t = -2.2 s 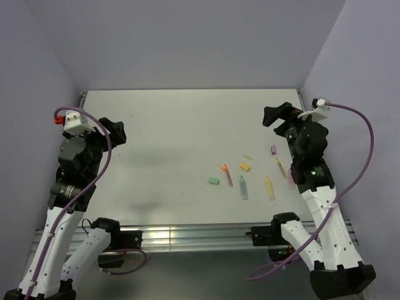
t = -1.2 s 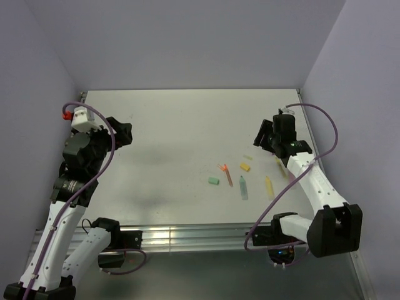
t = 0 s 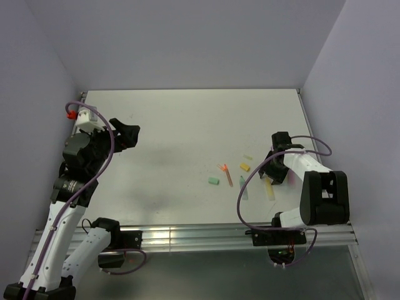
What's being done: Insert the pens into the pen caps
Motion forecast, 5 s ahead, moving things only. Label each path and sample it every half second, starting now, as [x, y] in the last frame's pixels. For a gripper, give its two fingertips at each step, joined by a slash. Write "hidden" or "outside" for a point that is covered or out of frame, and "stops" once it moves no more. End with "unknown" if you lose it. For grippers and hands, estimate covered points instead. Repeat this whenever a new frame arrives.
yellow highlighter pen: [269, 188] [267, 188] [264, 187] [263, 187] [263, 187] [261, 187] [257, 180] [247, 161] [222, 136] [199, 131] [188, 133]
robot's left gripper: [117, 131]/[138, 126] [117, 131]/[137, 127] [117, 131]/[137, 127] [117, 131]/[137, 127] [116, 131]/[137, 127] [116, 132]/[136, 127] [124, 131]/[143, 127] [148, 132]/[160, 130] [181, 136]/[190, 136] [188, 135]/[197, 134] [188, 134]/[197, 134]
robot's right gripper: [262, 177]/[272, 183] [264, 180]/[271, 184] [263, 180]/[267, 182] [259, 177]/[268, 182] [258, 178]/[267, 183] [259, 182]/[263, 184] [258, 181]/[262, 183] [252, 149]/[256, 152] [219, 126]/[223, 128] [196, 121]/[200, 123] [185, 122]/[190, 124]

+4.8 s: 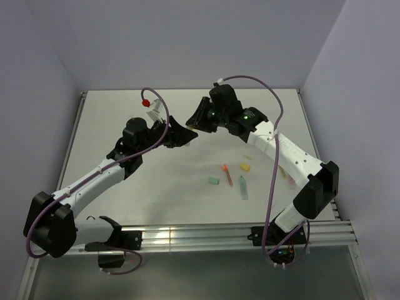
yellow highlighter pen: [189, 133] [184, 133] [186, 131] [172, 134] [166, 144] [164, 146] stops
robot's left gripper: [188, 134]/[197, 134] [190, 135]/[193, 135] [192, 135]/[193, 135] [179, 140]/[181, 141] [172, 149]/[174, 149] [169, 152]/[171, 152] stops
robot's right gripper: [188, 123]/[192, 125] [181, 123]/[186, 125] [184, 115]/[197, 118] [229, 123]/[241, 125] [240, 156]/[251, 155] [238, 164]/[249, 163] [240, 168]/[251, 166] [241, 168]/[250, 166] [241, 167]/[249, 166] stops

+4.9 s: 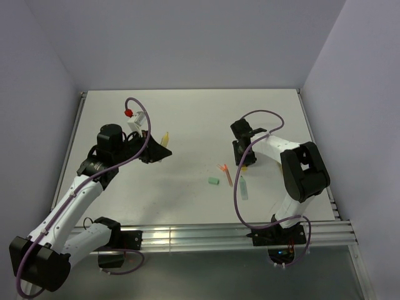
yellow highlighter pen: [164, 147] [164, 147] [171, 139] [179, 129] [183, 129] [183, 130] [183, 130] [181, 131] [180, 131] stops
yellow pen cap: [243, 167] [241, 165] [228, 131] [206, 116] [195, 117] [191, 115] [188, 117] [185, 119] hidden hidden hidden
robot's left gripper: [169, 152]/[171, 152] [170, 152]/[172, 153] [175, 144]/[176, 145] [184, 131]/[186, 132] [188, 136]/[190, 136] [188, 137]/[190, 138] [188, 137]/[190, 138] [187, 136]/[189, 137] [184, 138]/[186, 139] stops
robot's right gripper: [241, 165]/[247, 165] [239, 165]/[243, 165] [228, 123]/[233, 124] [200, 109]/[204, 111] [194, 111]/[198, 113] [190, 109]/[195, 111] [186, 112]/[191, 114] [182, 116]/[187, 118] [179, 119]/[185, 121] stops

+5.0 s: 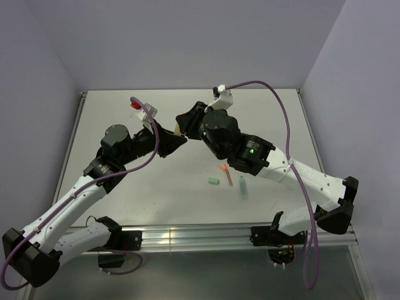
yellow highlighter pen: [177, 129] [177, 128] [178, 123] [179, 121] [179, 120] [178, 122] [165, 114] [163, 124] [167, 134] stops
yellow pen cap: hidden [181, 116] [182, 112] [183, 109] [184, 107] [180, 110] [166, 105] hidden hidden hidden [168, 129]
robot's left gripper: [184, 136]/[185, 137] [184, 133]/[185, 134] [184, 129]/[186, 131] [185, 127]/[187, 128] [185, 125]/[187, 126] [184, 130]/[186, 131] [170, 124]/[172, 123] [164, 129]/[167, 129] [164, 141]/[170, 141] [162, 141]/[171, 141] [157, 115]/[169, 115]
robot's right gripper: [178, 118]/[183, 119] [177, 116]/[183, 117] [177, 113]/[183, 114] [178, 110]/[184, 112] [179, 109]/[185, 111] [181, 114]/[189, 115] [216, 104]/[233, 108] [218, 114]/[238, 118] [219, 122]/[239, 126] [222, 124]/[242, 128] [234, 153]/[253, 157]

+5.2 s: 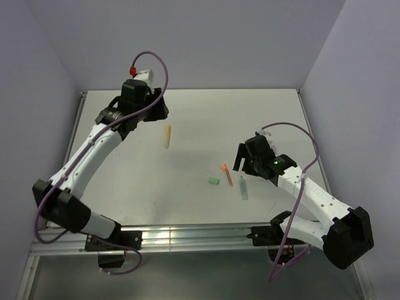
green highlighter pen: [243, 187] [243, 187] [244, 188] [243, 188] [229, 166] [212, 139] [195, 132] [187, 133] [184, 135] [181, 136] [170, 137]
robot's left gripper: [155, 112]/[168, 111] [150, 124]/[163, 124] [149, 128]/[161, 128] [149, 128]/[161, 128] [160, 137]/[170, 138] [175, 138]/[183, 139] [183, 140]/[191, 142] [186, 138]/[193, 139] [189, 139]/[190, 139] [187, 140]/[189, 140] [174, 140]/[176, 140]
robot's right gripper: [236, 165]/[254, 170] [238, 181]/[252, 185] [240, 185]/[250, 188] [240, 183]/[247, 185] [240, 178]/[245, 179] [214, 132]/[219, 133] [193, 122]/[198, 123] [184, 126]/[190, 127] [181, 129]/[186, 130] [183, 117]/[198, 119] [211, 156]/[223, 151]

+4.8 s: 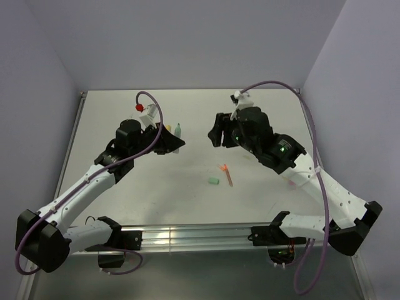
green highlighter pen: [177, 138] [159, 135] [152, 138] [152, 140] [152, 140] [152, 140] [153, 140] [153, 140] [163, 132] [175, 122] [194, 129]
green pen cap: [214, 181] [214, 181] [214, 181] [214, 181] [214, 181] [213, 182] [213, 182] [213, 182] hidden hidden [214, 116]
robot's left gripper: [182, 142]/[184, 142] [159, 134]/[162, 134] [157, 142]/[159, 143] [157, 143]/[159, 144] [156, 143]/[159, 143] [156, 143]/[159, 143] [157, 143]/[160, 143] [157, 143]/[160, 143] [161, 141]/[163, 141] [179, 125]/[181, 126] [202, 132]/[204, 133]
robot's right gripper: [209, 133]/[223, 131] [210, 173]/[219, 166] [210, 182]/[218, 175] [210, 183]/[217, 176] [210, 184]/[217, 178] [208, 183]/[214, 178] [210, 185]/[218, 181] [209, 184]/[216, 181] [213, 179]/[217, 177] [217, 112]/[222, 113] [213, 110]/[219, 111]

